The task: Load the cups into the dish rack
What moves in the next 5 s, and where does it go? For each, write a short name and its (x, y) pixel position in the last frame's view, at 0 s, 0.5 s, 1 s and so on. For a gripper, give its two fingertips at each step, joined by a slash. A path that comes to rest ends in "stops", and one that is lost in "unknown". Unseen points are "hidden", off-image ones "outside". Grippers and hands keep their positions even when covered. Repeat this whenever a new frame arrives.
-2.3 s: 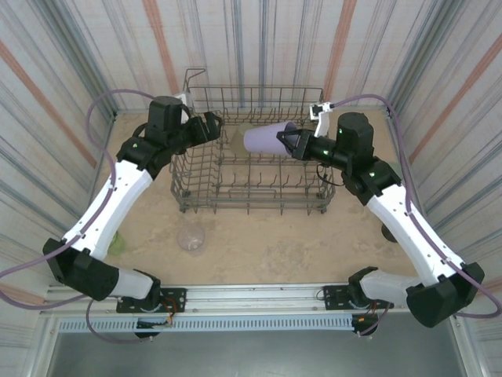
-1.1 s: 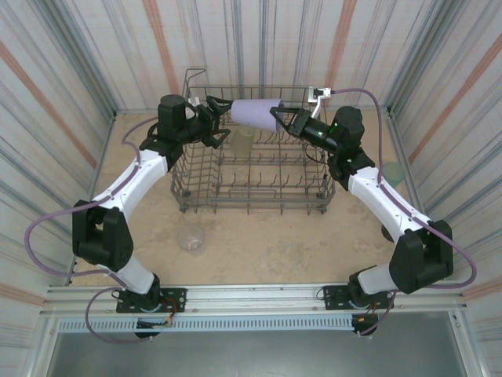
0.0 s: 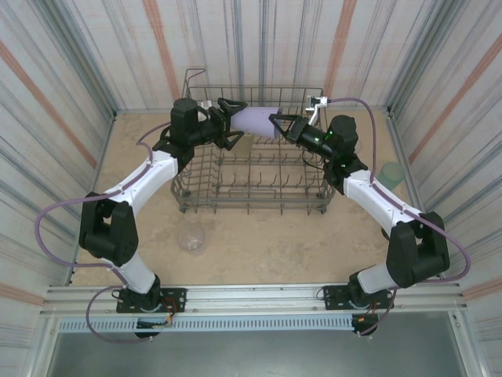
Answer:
lavender plastic cup: (256, 122) (258, 121) (259, 119) (262, 105) (270, 101) (271, 113) (274, 119) (276, 123) (275, 122) (274, 127) (274, 132)
robot's left gripper: (243, 132)/(245, 106) (244, 124)/(244, 105) (246, 122)/(248, 105) (246, 106)/(252, 89) (251, 92)/(264, 82) (254, 98)/(271, 95) (268, 106)/(285, 109) (265, 105)/(282, 110) (268, 107)/(285, 113) (267, 113)/(283, 119) (268, 116)/(284, 124)
robot's right gripper: (270, 117)/(271, 117) (269, 116)/(269, 116) (268, 115)/(273, 121) (281, 126)/(293, 133) (303, 148)/(321, 153) (316, 166)/(339, 173) (319, 169)/(344, 176) stops

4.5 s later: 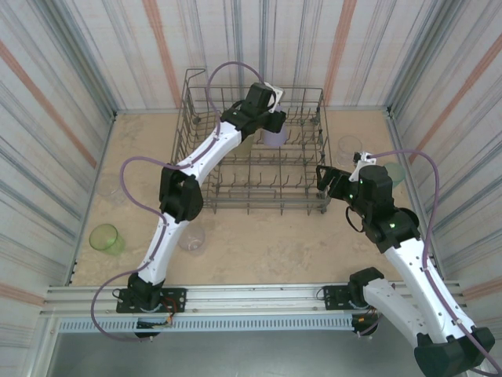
robot's left gripper: (267, 113)/(283, 119) (268, 116)/(284, 124) (265, 116)/(286, 127) (262, 112)/(286, 123) (251, 94)/(279, 104) (253, 100)/(280, 108) (257, 108)/(283, 112) (247, 116)/(274, 119) (243, 120)/(270, 124) (238, 120)/(264, 123) (237, 122)/(263, 125)
robot's right gripper: (319, 168)/(344, 175) (319, 168)/(344, 175) (319, 168)/(345, 176) (323, 168)/(349, 178) (341, 172)/(367, 188) (364, 178)/(389, 199) (380, 187)/(403, 210) (388, 197)/(408, 219) (391, 202)/(402, 218) (395, 206)/(401, 215) (396, 210)/(397, 212)

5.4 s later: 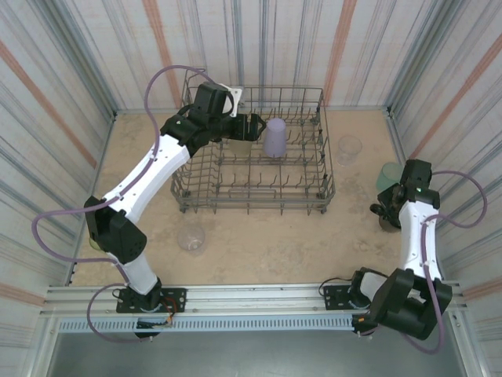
black mug: (392, 217) (373, 183) (352, 155) (329, 137) (306, 118) (293, 108) (286, 103) (280, 98) (276, 97) stops
robot's left gripper: (238, 124)/(264, 126) (238, 124)/(264, 126) (229, 117)/(255, 115) (224, 116)/(248, 108) (226, 115)/(247, 103) (237, 105)/(251, 85) (248, 100)/(258, 76) (257, 102)/(267, 78) (258, 102)/(268, 78) (259, 107)/(269, 83) (264, 109)/(273, 86)
robot's right gripper: (389, 205)/(391, 207) (373, 173)/(375, 175) (352, 141)/(353, 142) (323, 120)/(324, 120) (299, 122)/(301, 121) (287, 109)/(288, 109) (284, 101)/(284, 101) (278, 102)/(279, 102) (279, 102)/(280, 101) (276, 103)/(277, 102) (271, 105)/(272, 104)

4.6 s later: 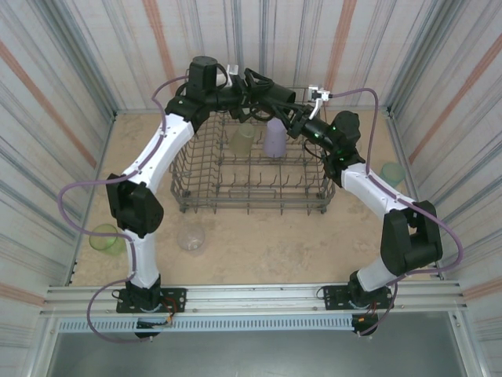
black mug: (274, 98) (273, 98) (272, 97) (273, 97) (277, 97) (284, 99) (293, 109) (301, 121) (279, 124) (250, 135) (227, 147)
robot's left gripper: (261, 108)/(271, 84) (264, 105)/(271, 85) (265, 103)/(271, 82) (265, 102)/(272, 82) (267, 100)/(276, 81) (272, 103)/(284, 86) (286, 108)/(300, 95) (291, 117)/(309, 109) (260, 108)/(283, 106) (233, 129)/(257, 129) (212, 135)/(235, 133)
robot's right gripper: (274, 103)/(275, 103) (271, 105)/(272, 104) (272, 104)/(273, 103) (272, 104)/(275, 102) (276, 103)/(288, 98) (302, 110)/(319, 104) (334, 131)/(357, 126) (340, 148)/(364, 144) (339, 160)/(363, 158) (337, 164)/(360, 165) (335, 165)/(358, 167)

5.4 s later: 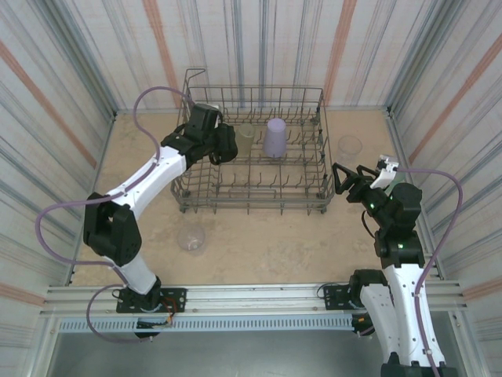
black mug: (224, 145) (226, 148) (228, 152) (230, 157) (230, 160) stops
robot's left gripper: (210, 136)/(233, 135) (212, 138)/(235, 137) (215, 140)/(237, 140) (218, 147)/(240, 149) (219, 148)/(241, 151) (216, 151)/(238, 154) (215, 149)/(241, 151) (211, 144)/(238, 146) (207, 140)/(235, 141) (202, 140)/(231, 141) (193, 154)/(221, 154)
robot's right gripper: (334, 165)/(357, 167) (335, 163)/(358, 165) (335, 163)/(358, 165) (334, 163)/(357, 165) (336, 163)/(359, 165) (336, 164)/(359, 166) (336, 164)/(359, 166) (336, 165)/(359, 168) (339, 164)/(361, 171) (353, 152)/(378, 166) (366, 153)/(391, 170)

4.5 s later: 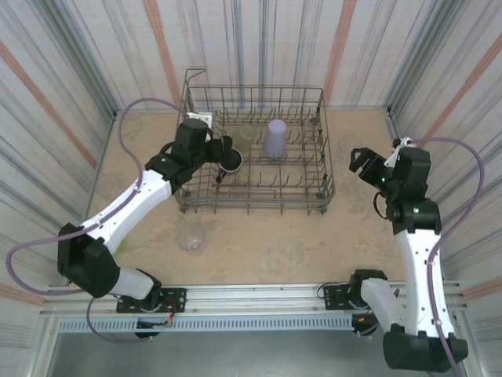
robot's left gripper: (202, 140)/(230, 141) (193, 154)/(221, 154) (190, 158)/(219, 157) (195, 150)/(220, 149) (189, 155)/(214, 151) (186, 157)/(213, 152) stops
robot's right gripper: (354, 152)/(378, 166) (366, 153)/(391, 171) (372, 158)/(397, 176) (388, 153)/(408, 167) (377, 159)/(389, 166) (378, 162)/(389, 168) (378, 166)/(386, 170) (380, 170)/(380, 170) (380, 170)/(381, 170) (382, 167)/(383, 167) (383, 159)/(384, 160)

